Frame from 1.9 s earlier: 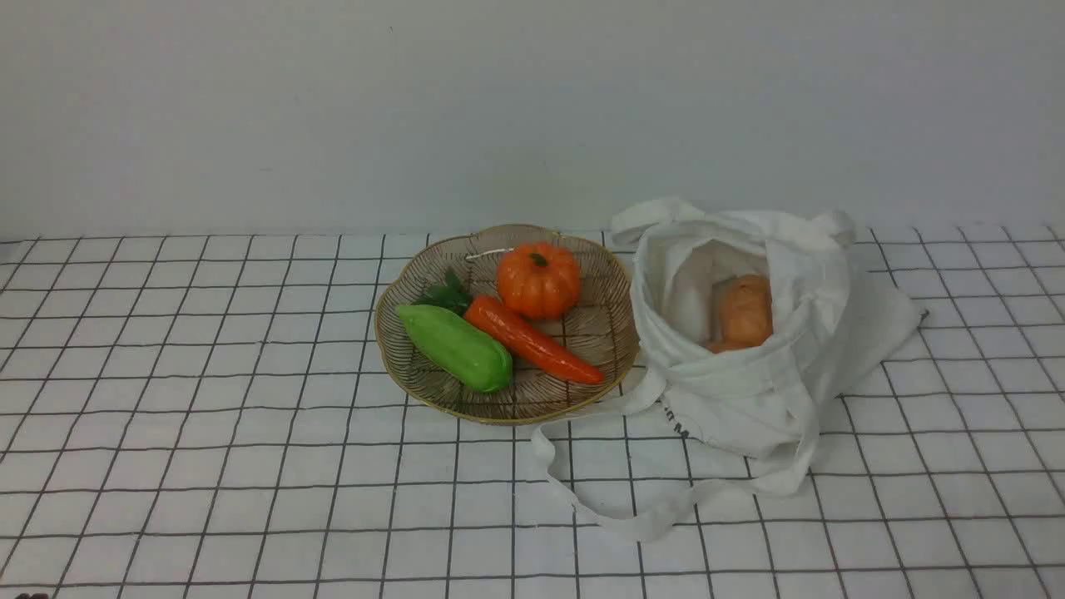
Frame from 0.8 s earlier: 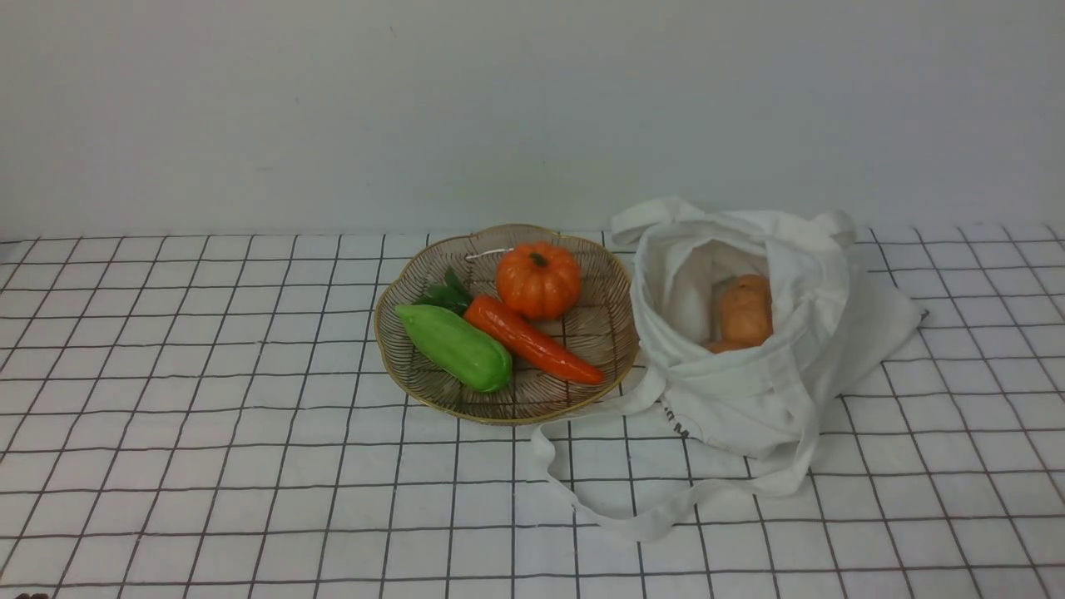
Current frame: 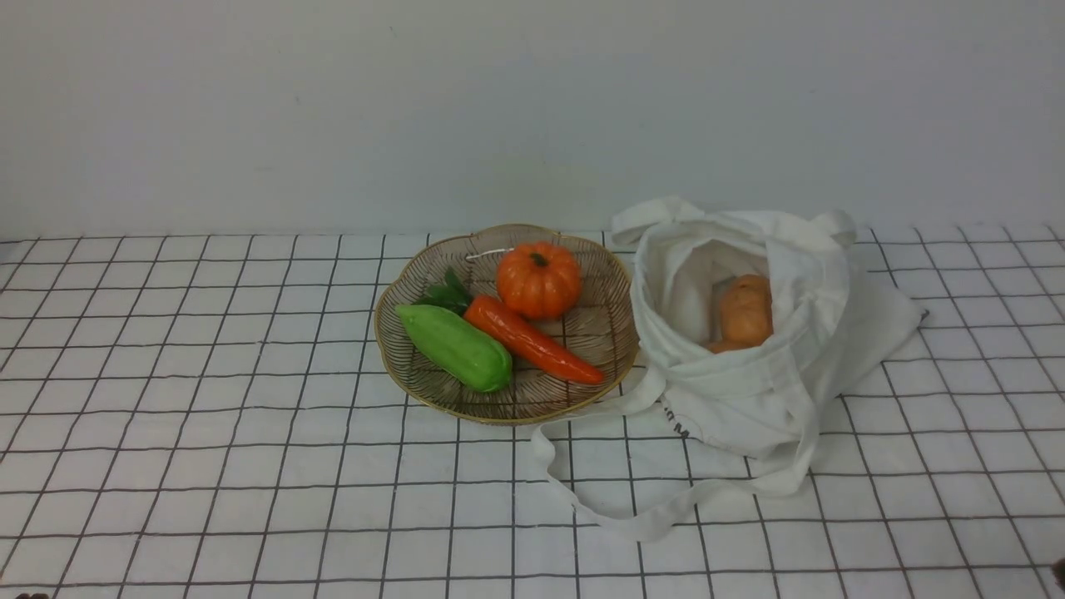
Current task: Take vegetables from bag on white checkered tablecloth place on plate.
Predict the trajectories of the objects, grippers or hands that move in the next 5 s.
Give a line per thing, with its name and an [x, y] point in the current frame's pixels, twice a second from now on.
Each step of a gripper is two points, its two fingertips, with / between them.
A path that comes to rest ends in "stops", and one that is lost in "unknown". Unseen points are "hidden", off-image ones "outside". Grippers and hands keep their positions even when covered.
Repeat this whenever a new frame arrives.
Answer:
brown potato: [745, 314] [745, 314] [745, 314] [745, 314] [753, 309] [750, 303] [763, 280] [791, 273] [773, 279] [735, 233] [630, 291]
white cloth tote bag: [759, 333] [759, 333] [759, 333] [759, 333] [768, 334] stops
robot's right gripper: outside outside [816, 291]/[817, 291] [700, 297]/[723, 291] [740, 312]/[802, 303] [736, 323]/[798, 321] [744, 320]/[799, 319] [789, 268]/[852, 270] [757, 327]/[816, 330] [693, 246]/[753, 246] [553, 324]/[620, 310]

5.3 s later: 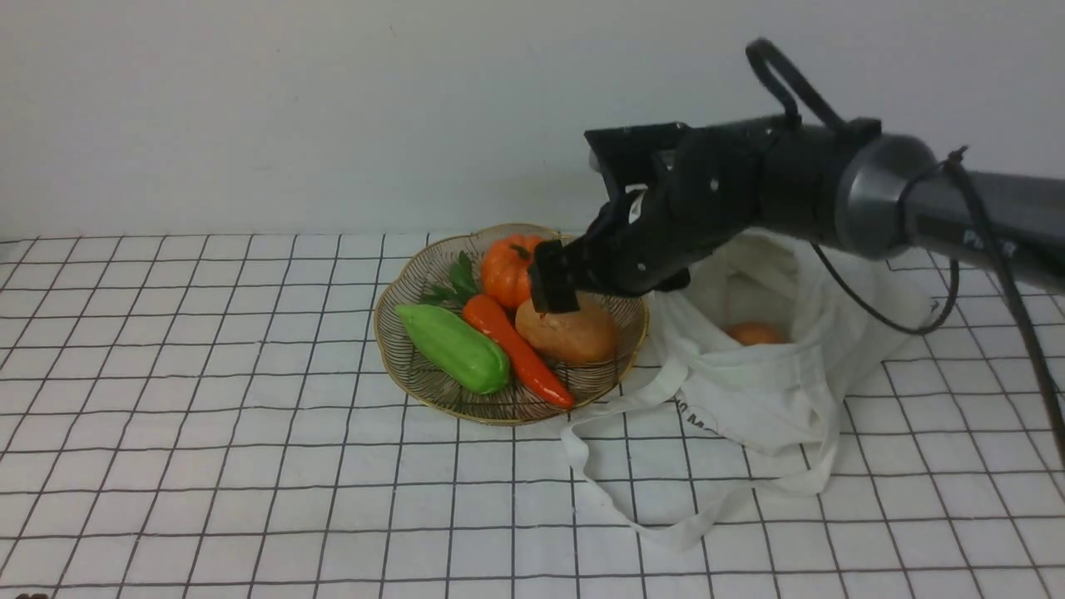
robot's right gripper: [540, 298]/[614, 283] [555, 195]/[587, 189] [586, 52]/[587, 52] outside outside [1021, 387]/[1021, 387] [1004, 434]/[1004, 434] outside outside stops

